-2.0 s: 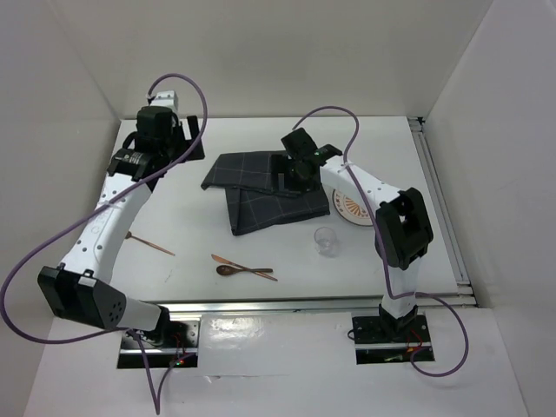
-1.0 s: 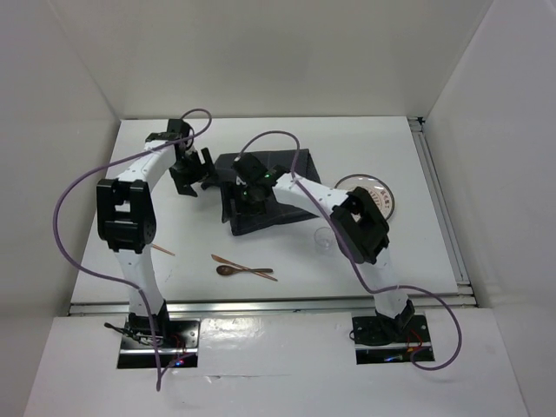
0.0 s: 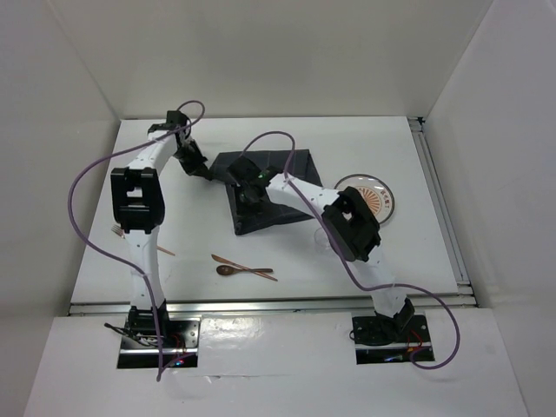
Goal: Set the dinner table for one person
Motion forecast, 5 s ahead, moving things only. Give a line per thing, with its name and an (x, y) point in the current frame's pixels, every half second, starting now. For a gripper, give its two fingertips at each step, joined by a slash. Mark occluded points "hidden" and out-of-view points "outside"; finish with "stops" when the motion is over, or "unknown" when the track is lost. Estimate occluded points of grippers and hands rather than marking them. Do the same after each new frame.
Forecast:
dark checked cloth placemat: (268, 191) (280, 183) (281, 189) (281, 189) (280, 188) (276, 179) (254, 124) (263, 159) (255, 118) (254, 163) (262, 186)
robot's left gripper: (209, 176)/(209, 176) (179, 135)/(179, 135) (207, 208)/(224, 200) (211, 196)/(230, 191) (224, 187)/(224, 187) (206, 147)/(206, 147) (178, 116)/(178, 116) (180, 124)/(180, 124) (179, 99)/(179, 99) (186, 186)/(185, 164) (177, 171)/(177, 171)
robot's right gripper: (240, 220)/(240, 220) (277, 168)/(277, 168) (282, 195)/(282, 195) (282, 195)/(282, 195) (283, 194)/(283, 194) (302, 166)/(302, 166) (329, 115)/(329, 115) (333, 111)/(333, 111) (328, 89)/(328, 89) (318, 158)/(326, 158) (318, 178)/(321, 178)

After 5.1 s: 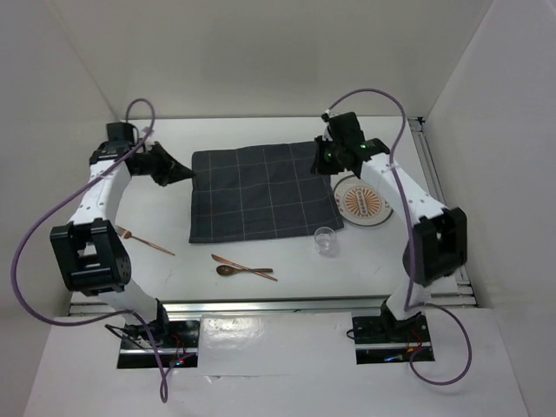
clear drinking glass: (326, 241) (326, 241) (326, 241) (326, 241) (326, 241) (326, 241) (326, 241) (326, 241) (326, 241) (325, 238) (316, 203)
robot's left gripper: (194, 174)/(194, 174) (211, 213)/(211, 213) (210, 199)/(210, 199) (205, 204)/(205, 204) (208, 210)/(208, 210) (208, 212)/(208, 212) (207, 217)/(207, 217) (194, 189)/(199, 186) (189, 180)/(195, 177) (193, 188)/(198, 186) (194, 183)/(199, 181)
robot's right gripper: (314, 171)/(314, 171) (315, 193)/(315, 193) (316, 208)/(316, 208) (313, 211)/(313, 211) (326, 214)/(326, 214) (327, 215)/(327, 215) (328, 220)/(328, 220) (327, 180)/(343, 185) (322, 218)/(347, 224) (329, 237)/(334, 238) (330, 197)/(330, 197)

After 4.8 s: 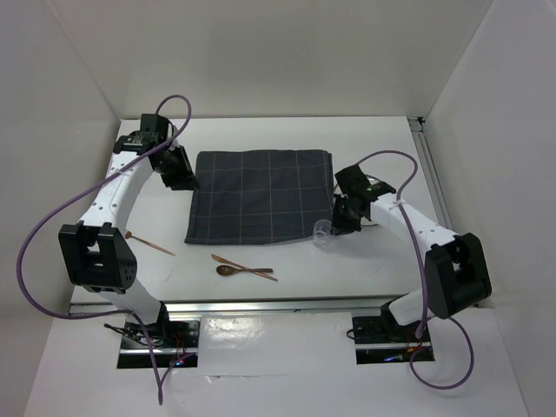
clear drinking glass: (324, 233) (304, 155) (314, 159) stops
white plate with orange pattern: (363, 200) (363, 200) (363, 200) (363, 200) (363, 200) (363, 200) (363, 194) (366, 174) (313, 180) (267, 195) (264, 199)
robot's left gripper: (193, 188)/(198, 185) (194, 180)/(199, 178) (194, 187)/(199, 185) (195, 188)/(200, 186) (194, 188)/(200, 186) (193, 185)/(200, 182) (193, 186)/(200, 183) (195, 186)/(201, 183) (181, 188)/(189, 182) (176, 193)/(187, 186) (173, 199)/(192, 188)
robot's right gripper: (334, 232)/(334, 232) (315, 155)/(315, 155) (325, 161)/(325, 161) (312, 156)/(335, 164) (376, 179)/(396, 197) (365, 212)/(374, 231) (367, 219)/(367, 222) (388, 203)/(389, 204) (312, 194)/(312, 195) (288, 203)/(289, 204) (276, 200)/(292, 214)

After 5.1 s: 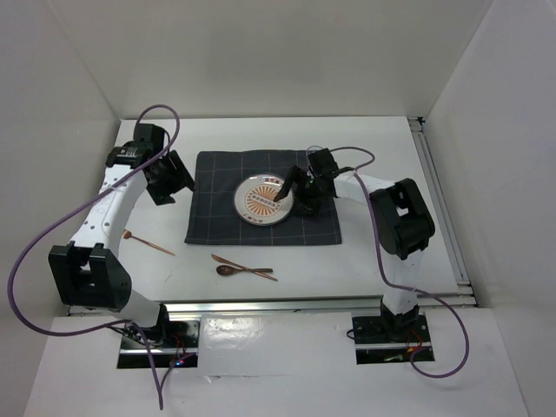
copper fork: (142, 240) (142, 240) (142, 240) (145, 234) (169, 206) (218, 195) (219, 201) stops
robot's left gripper: (173, 200)/(192, 189) (140, 236)/(155, 218) (143, 245)/(150, 235) (146, 240)/(146, 240) (172, 186)/(172, 186) (219, 193)/(219, 193) (214, 202)/(223, 202) (199, 182)/(218, 179) (174, 183)/(193, 176) (174, 187)/(192, 180) (171, 186)/(189, 178)
robot's right gripper: (276, 200)/(296, 213) (296, 199)/(318, 206) (310, 213)/(324, 216) (312, 214)/(326, 218) (312, 213)/(327, 216) (312, 218)/(328, 221) (287, 241)/(305, 235) (253, 264)/(262, 249) (242, 270)/(249, 257) (242, 276)/(246, 265) (243, 271)/(244, 269)

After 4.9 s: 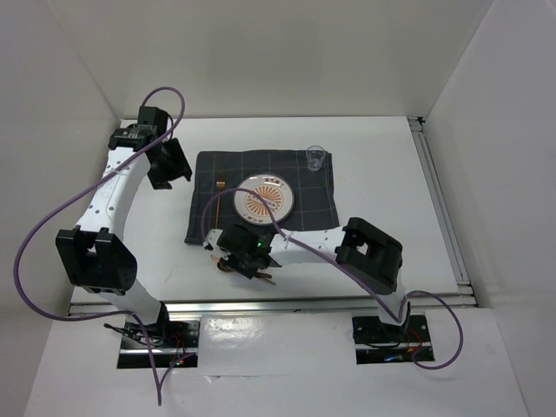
dark wooden spoon: (243, 270) (247, 265) (252, 266) (253, 267) (252, 267) (253, 266) (253, 266) (256, 264) (257, 263) stops
copper knife: (243, 269) (246, 266) (250, 268) (252, 268) (252, 268) (253, 268) (253, 268) (256, 265) stops
robot's right gripper: (243, 272)/(245, 268) (246, 266)/(247, 263) (252, 269)/(253, 267) (251, 270)/(253, 266) (251, 269)/(253, 266) (252, 268)/(253, 265) (252, 267)/(254, 265) (255, 266)/(258, 260) (255, 265)/(259, 258) (258, 262)/(262, 256) (262, 259)/(263, 258)

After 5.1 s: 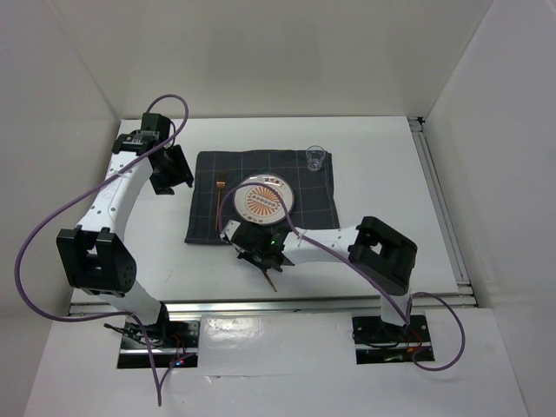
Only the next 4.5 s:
dark wooden spoon: (260, 259) (286, 234) (314, 203) (308, 204) stops
copper knife: (260, 267) (260, 267) (260, 267) (260, 267) (260, 267) (260, 267) (255, 271) (266, 261) (321, 214) (319, 205)
robot's left gripper: (173, 192)/(190, 185) (173, 192)/(190, 185) (173, 191)/(190, 184) (172, 191)/(189, 184) (172, 190)/(189, 183) (168, 188)/(186, 181) (167, 191)/(184, 183) (166, 190)/(184, 182) (167, 183)/(184, 175) (168, 185)/(186, 177)
robot's right gripper: (263, 258)/(263, 258) (274, 241)/(274, 241) (312, 204)/(312, 204) (302, 205)/(314, 206) (259, 225)/(279, 216) (254, 272)/(265, 263) (257, 273)/(257, 273) (264, 260)/(264, 260) (320, 210)/(320, 210) (320, 205)/(320, 205)

